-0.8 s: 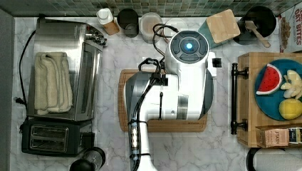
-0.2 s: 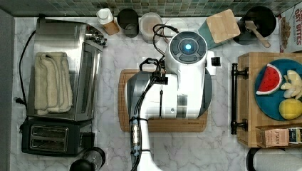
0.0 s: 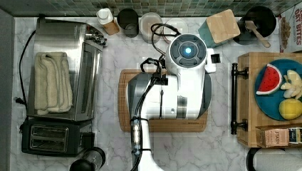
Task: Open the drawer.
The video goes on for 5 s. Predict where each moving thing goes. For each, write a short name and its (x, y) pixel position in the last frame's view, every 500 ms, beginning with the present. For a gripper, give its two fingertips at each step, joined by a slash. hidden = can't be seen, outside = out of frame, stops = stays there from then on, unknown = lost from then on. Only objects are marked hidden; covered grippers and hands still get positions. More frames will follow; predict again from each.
wooden drawer with black handle: (270, 99) (270, 99) (270, 99) (270, 99) (270, 99) (270, 99) (270, 99) (270, 99) (270, 99) (269, 99) (253, 99)
robot gripper: (173, 69)/(193, 69) (182, 75)/(201, 71) (206, 85)/(224, 78) (227, 96)/(244, 88) (229, 99)/(246, 91) (227, 97)/(242, 90) (225, 96)/(240, 90) (226, 97)/(240, 92) (227, 98)/(241, 94) (229, 99)/(237, 96) (213, 97)/(219, 95)

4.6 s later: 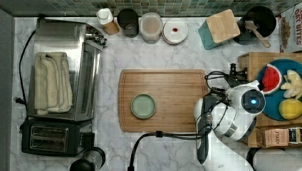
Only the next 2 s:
wooden drawer with black handle: (269, 99) (249, 99) (229, 99) (221, 99) (221, 99)
robot gripper: (230, 99)/(236, 97) (209, 97)/(215, 95) (187, 95)/(194, 93) (179, 95)/(185, 93) (179, 95)/(185, 93)

